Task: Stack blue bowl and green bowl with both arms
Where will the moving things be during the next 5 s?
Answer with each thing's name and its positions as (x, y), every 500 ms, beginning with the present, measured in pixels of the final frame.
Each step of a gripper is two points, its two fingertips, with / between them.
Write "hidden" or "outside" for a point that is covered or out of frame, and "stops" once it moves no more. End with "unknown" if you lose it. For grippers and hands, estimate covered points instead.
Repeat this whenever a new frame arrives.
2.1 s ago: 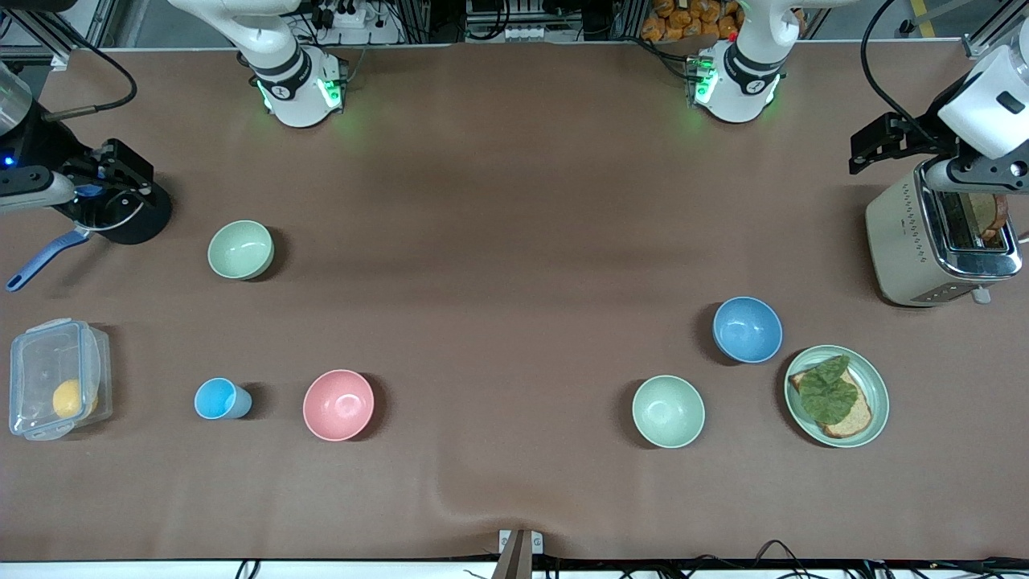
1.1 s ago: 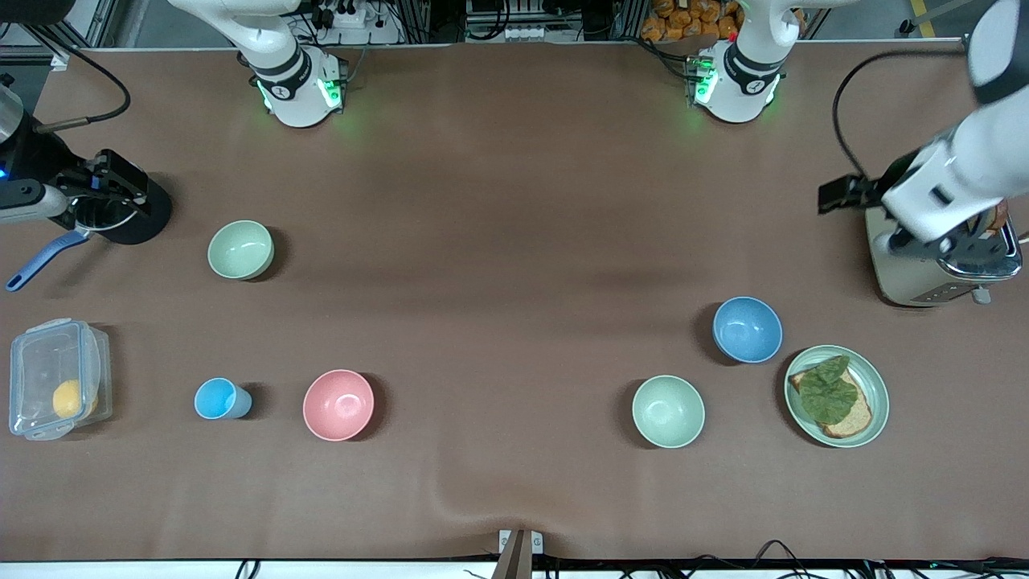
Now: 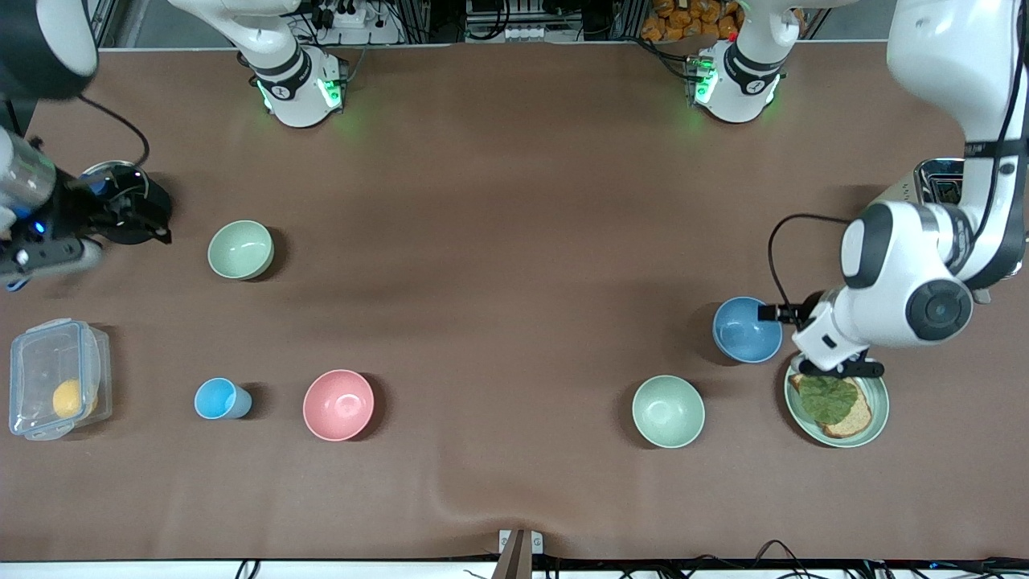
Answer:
green bowl: (241, 249) (241, 249) (241, 249) (241, 249) (241, 249) (241, 249) (242, 249) (251, 252) (260, 255) (291, 254) (353, 253)
robot's left gripper: (765, 314)/(813, 316) (760, 333)/(807, 330) (763, 334)/(810, 329) (751, 330)/(794, 325) (749, 338)/(791, 332) (752, 335)/(793, 327) (758, 335)/(798, 326) (753, 333)/(793, 325) (758, 330)/(783, 324) (769, 328)/(771, 328) (779, 334)/(781, 334)
robot's right gripper: (103, 250)/(166, 237) (112, 262)/(170, 253) (125, 258)/(179, 253) (131, 255)/(181, 249) (151, 260)/(193, 253) (170, 267)/(202, 259) (201, 271)/(216, 267) (216, 268)/(221, 267) (228, 263)/(230, 263) (259, 259)/(260, 259) (324, 252)/(325, 253)

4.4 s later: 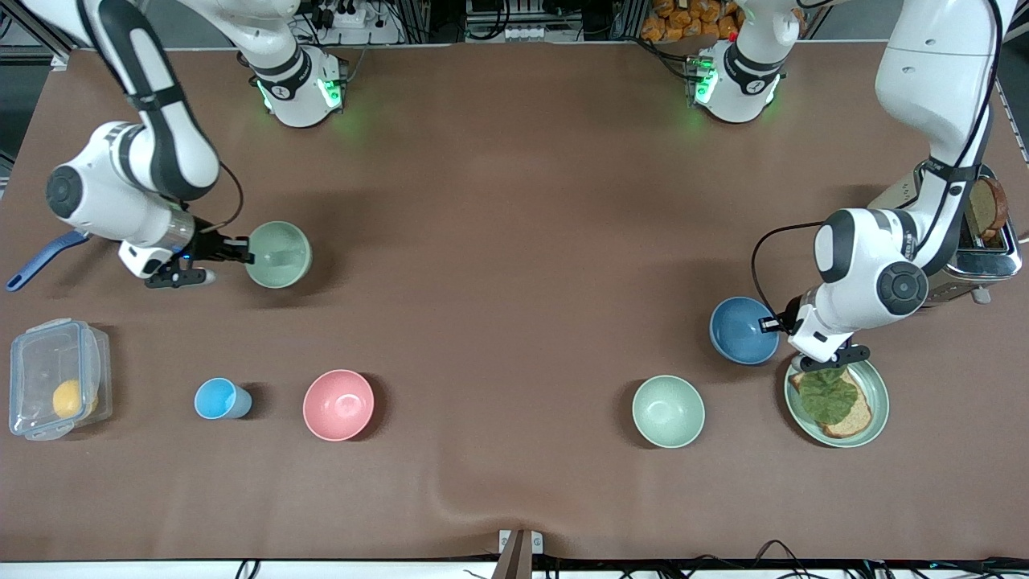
green bowl: (278, 254) (340, 254) (401, 251) (446, 254) (483, 257) (495, 260) (497, 257) (496, 259) (495, 259) hidden hidden
blue bowl: (744, 330) (748, 338) (765, 330) (751, 311) (728, 295) (699, 280) (628, 266) (572, 261) (523, 265) (508, 262) (496, 258)
robot's left gripper: (768, 328)/(771, 327) (774, 333)/(776, 333) (788, 322)/(790, 321) (771, 300)/(772, 299) (747, 285)/(749, 284) (718, 269)/(719, 268) (651, 256)/(653, 255) (596, 249)/(598, 248) (548, 254)/(550, 253) (531, 257)/(533, 256) (519, 248)/(521, 247)
robot's right gripper: (248, 260)/(250, 259) (311, 254)/(313, 254) (370, 245)/(372, 245) (419, 245)/(420, 246) (454, 247)/(455, 247) (467, 250)/(470, 252) (452, 247)/(480, 265) (439, 256)/(458, 288) (442, 261)/(446, 299) (458, 256)/(461, 295) (459, 256)/(463, 295)

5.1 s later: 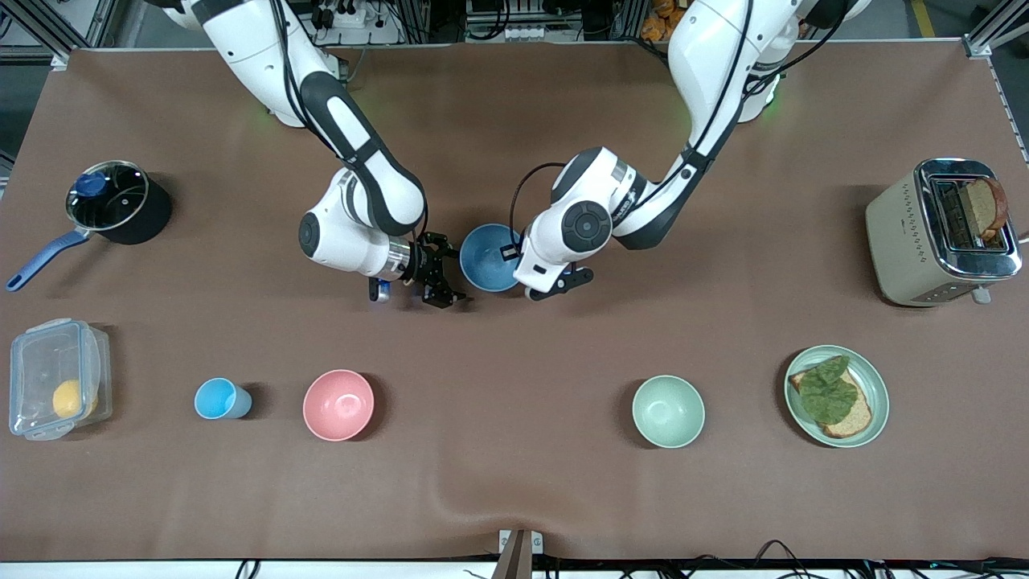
robot's left gripper: (519, 247)/(521, 247) (513, 249)/(526, 244) (527, 277)/(568, 263) (625, 316)/(670, 291) (729, 321)/(778, 300) (741, 293)/(792, 277) (785, 281)/(837, 266) (811, 235)/(871, 229) (822, 201)/(889, 206) (841, 183)/(911, 187) (841, 186)/(911, 190)
robot's right gripper: (459, 256)/(463, 295) (460, 256)/(464, 295) (449, 262)/(456, 299) (410, 258)/(424, 293) (335, 244)/(355, 278) (265, 230)/(292, 263) (222, 226)/(264, 253) (149, 224)/(200, 240) (111, 235)/(171, 240) (109, 237)/(170, 242) (119, 238)/(180, 242)

